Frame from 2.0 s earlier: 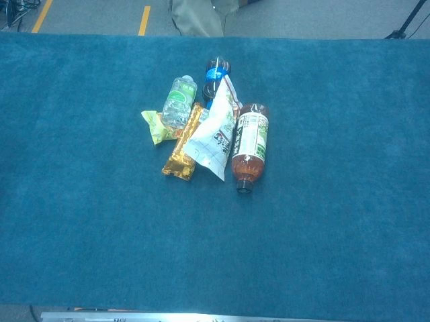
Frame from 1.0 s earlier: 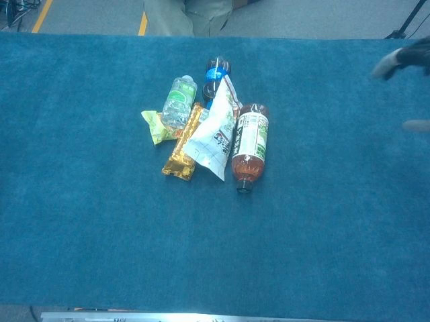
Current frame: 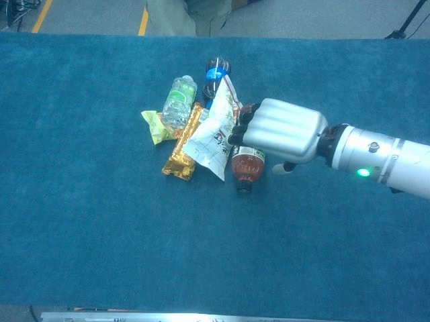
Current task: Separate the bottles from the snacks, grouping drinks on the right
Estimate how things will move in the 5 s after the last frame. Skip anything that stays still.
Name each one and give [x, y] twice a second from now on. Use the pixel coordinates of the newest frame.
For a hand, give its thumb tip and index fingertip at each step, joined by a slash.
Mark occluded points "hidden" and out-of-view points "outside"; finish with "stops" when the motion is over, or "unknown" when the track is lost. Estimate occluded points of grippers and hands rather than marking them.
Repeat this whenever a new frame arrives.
brown tea bottle with white label: [251, 146] [251, 146] [261, 141] [294, 124] [306, 117] stops
white snack bag: [216, 129] [216, 129] [216, 129] [216, 129] [216, 129] [216, 129] [216, 129] [218, 128] [206, 128] [170, 136] [149, 160]
right robot hand: [273, 170]/[230, 142] [265, 176]/[221, 154] [274, 176]/[232, 157] [306, 154]/[268, 131] [302, 137]/[267, 110] [265, 131]/[228, 101] [242, 138]/[202, 109] [235, 140]/[199, 115] [222, 139]/[188, 114] [193, 142]/[153, 112] [185, 142]/[135, 103]

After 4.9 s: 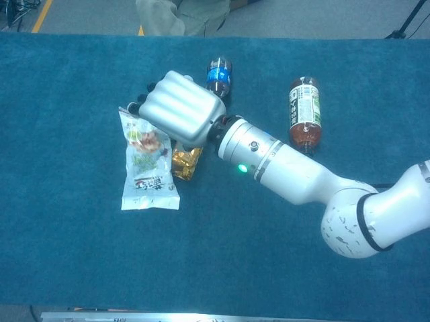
white snack bag: [149, 160] [148, 160] [148, 160] [148, 160] [148, 160] [141, 170] [123, 189] [118, 190] stops
left robot hand: outside outside outside [52, 148]/[91, 95] [95, 155]/[136, 109] [122, 164]/[156, 131] [111, 168]/[135, 148] [91, 139]/[119, 111] [115, 119]/[145, 80] [137, 153]/[176, 115] [120, 154]/[157, 115]
right robot hand: [179, 147]/[130, 111] [210, 123]/[152, 72] [305, 78]/[259, 4] [387, 77]/[349, 0] [411, 79]/[381, 0] [427, 72]/[400, 0] [429, 60]/[401, 0] [429, 61]/[401, 0] [429, 65]/[402, 1] [429, 72]/[407, 4] [387, 115]/[341, 52]

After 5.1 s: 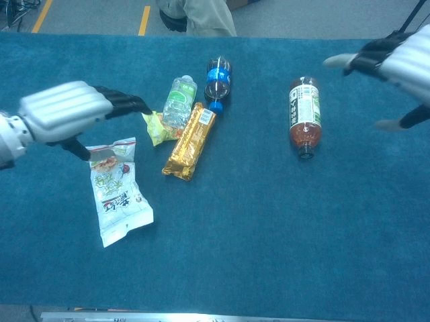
gold biscuit pack: [189, 142] [189, 142] [189, 142] [189, 142] [190, 143] [190, 153] [182, 183] [183, 208] stops
left robot hand: [114, 153]/[151, 113] [34, 119]/[58, 56] [4, 121]/[23, 50] outside [0, 133]/[7, 64] [1, 140]/[22, 72] [4, 141]/[28, 75] [9, 135]/[34, 71] [12, 132]/[37, 67] [13, 134]/[39, 70] [34, 125]/[62, 64]
right robot hand: [376, 125]/[324, 64] [286, 148]/[222, 111] [230, 157]/[168, 130] [209, 157]/[152, 136] [204, 158]/[160, 141] [204, 167]/[160, 149] [198, 196]/[148, 180] [208, 193]/[146, 173] [228, 157]/[163, 125] [243, 120]/[187, 76] [259, 97]/[205, 43]

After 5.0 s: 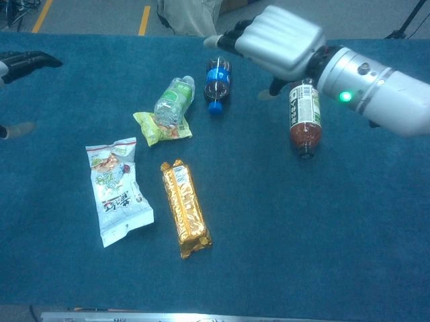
clear water bottle with green label: [175, 102] [175, 102] [175, 102] [175, 102] [174, 102] [175, 112] [177, 122] [181, 123] [185, 125] [200, 129] [200, 129]
left robot hand: [34, 125]/[62, 64] [93, 113]/[127, 62] [128, 108]/[166, 64] [144, 121]/[185, 87] [137, 131]/[177, 101] [130, 144]/[170, 115] [126, 146]/[165, 116] [127, 131]/[161, 99] [138, 157]/[176, 126] [142, 172]/[185, 140] [123, 137]/[157, 105]
right robot hand: [259, 97]/[205, 43] [343, 71]/[297, 7] [375, 74]/[333, 0] [381, 83]/[342, 7] [382, 87]/[344, 11] [384, 87]/[346, 11] [387, 87]/[350, 9] [386, 89]/[349, 12] [385, 89]/[349, 11] [388, 88]/[353, 9] [390, 90]/[355, 11]

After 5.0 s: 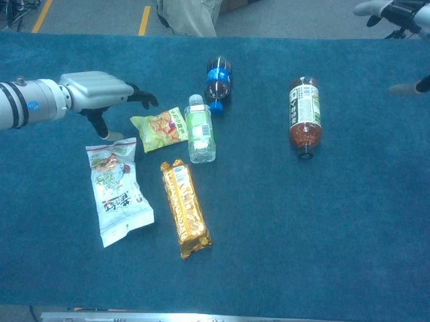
clear water bottle with green label: [200, 129] [200, 129] [200, 129] [200, 129] [200, 129] [200, 129] [200, 129] [200, 129] [206, 130] [218, 134] [254, 137]
small yellow-green snack packet: [161, 129] [159, 131] [149, 141] [145, 144] stops
cola bottle with blue label: [218, 84] [218, 84] [218, 84] [218, 84] [218, 84] [218, 84] [218, 84] [218, 84] [222, 84] [231, 84] [232, 84]
left robot hand: [123, 137]/[157, 105] [124, 141]/[156, 116] [112, 150]/[142, 133] [89, 119]/[117, 97] [21, 71]/[44, 30] outside outside outside outside outside [0, 81]/[12, 35]
right robot hand: [390, 90]/[355, 11] [393, 89]/[359, 9] [392, 89]/[359, 8] [366, 97]/[322, 23] [306, 122]/[244, 73] [255, 134]/[187, 106] [239, 135]/[174, 117] [219, 144]/[159, 131] [218, 145]/[179, 137] [228, 148]/[185, 137] [263, 150]/[219, 141]

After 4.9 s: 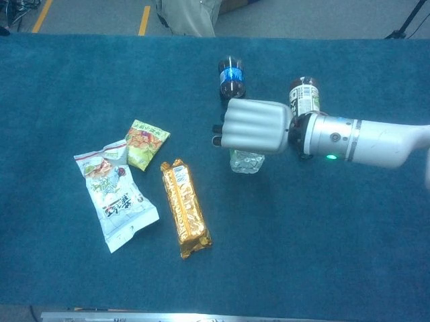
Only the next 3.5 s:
clear water bottle with green label: [250, 139] [271, 129] [283, 111] [273, 113] stops
left robot hand: [0, 80]/[9, 34] [2, 84]/[22, 38] [5, 85]/[27, 40] [8, 84]/[30, 40] [0, 74]/[18, 30] outside outside outside
right robot hand: [259, 151]/[214, 142] [280, 142]/[237, 132] [293, 123]/[251, 111] [293, 111]/[249, 93] [310, 82]/[263, 52] [417, 51]/[380, 0] outside outside

